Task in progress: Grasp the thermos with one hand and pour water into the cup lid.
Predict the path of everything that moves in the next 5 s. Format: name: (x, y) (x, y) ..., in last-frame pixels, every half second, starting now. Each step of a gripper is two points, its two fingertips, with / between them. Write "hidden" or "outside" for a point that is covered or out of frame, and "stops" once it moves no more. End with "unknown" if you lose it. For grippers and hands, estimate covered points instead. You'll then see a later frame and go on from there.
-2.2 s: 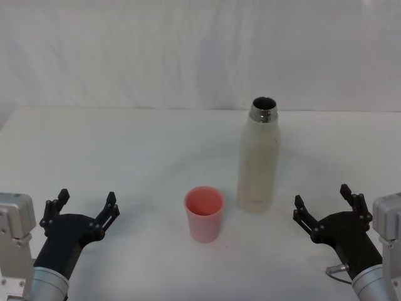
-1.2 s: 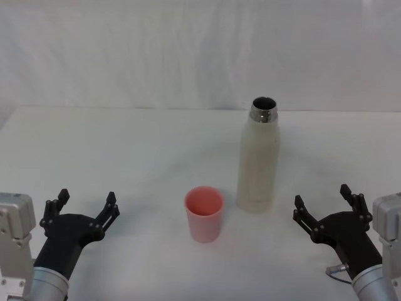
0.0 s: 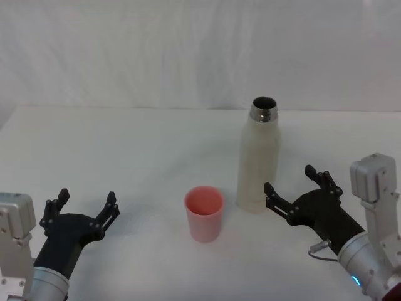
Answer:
robot's right gripper: (268, 186)/(307, 171) (259, 181)/(296, 166) (251, 172)/(288, 157) (249, 166)/(285, 152) (246, 165)/(283, 152) (244, 163)/(280, 150) (242, 161)/(278, 148) (242, 157)/(278, 145) stops

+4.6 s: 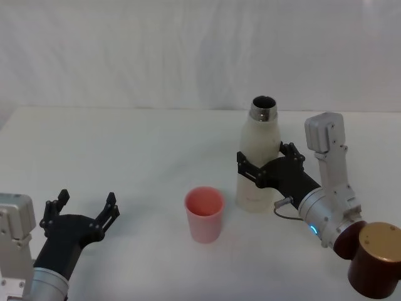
cream thermos bottle: (259, 156) (260, 155) (266, 150) (273, 148) (273, 155) (273, 162) (272, 167) (272, 171) (272, 173) (274, 174) (275, 175)
robot's right gripper: (241, 155)/(275, 144) (241, 155)/(275, 144) (245, 150)/(280, 137) (259, 153)/(295, 132) (258, 166)/(290, 136) (257, 182)/(281, 147) (260, 188)/(278, 151) (257, 191)/(272, 154) (256, 190)/(270, 153) (259, 192)/(270, 155) (261, 194)/(270, 157)

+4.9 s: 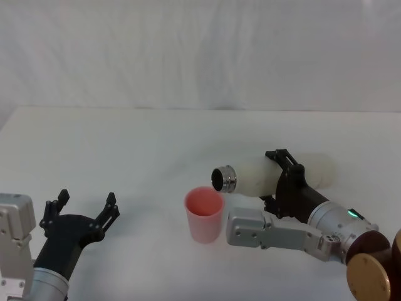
cream thermos bottle: (275, 175) (276, 176) (274, 176) (273, 175) (274, 172) (274, 170) (272, 168) stops
robot's right gripper: (261, 194)/(270, 156) (263, 195)/(270, 158) (261, 195)/(267, 158) (260, 194)/(265, 157) (261, 193)/(265, 156) (262, 192)/(265, 156) (260, 191)/(261, 154) stops

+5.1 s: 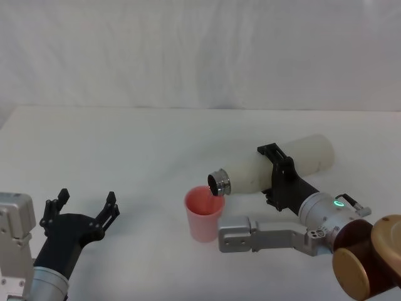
cream thermos bottle: (273, 166) (271, 166) (271, 165) (273, 161) (277, 155) (284, 146) (288, 144) (289, 146) (277, 144) (266, 145) (257, 149)
robot's right gripper: (261, 189)/(261, 153) (259, 188)/(259, 152) (259, 188)/(259, 152) (260, 185)/(261, 149) (263, 176)/(272, 139) (269, 163)/(293, 127) (270, 156)/(305, 129) (269, 150)/(306, 131) (257, 144)/(293, 131) (246, 145)/(281, 134) (238, 149)/(273, 137)

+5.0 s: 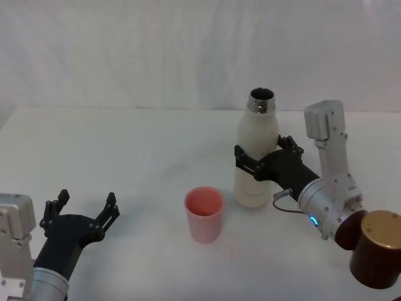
cream thermos bottle: (257, 149) (254, 152) (254, 154) (254, 155) (254, 155) (254, 155) (254, 156) (258, 158) stops
robot's right gripper: (238, 149)/(273, 137) (237, 151)/(271, 139) (237, 153)/(271, 142) (236, 155)/(270, 144) (236, 156)/(270, 145) (236, 157)/(271, 145) (236, 156)/(271, 144) (244, 158)/(279, 147) (246, 163)/(282, 151) (255, 172)/(293, 159) (245, 194)/(281, 177)

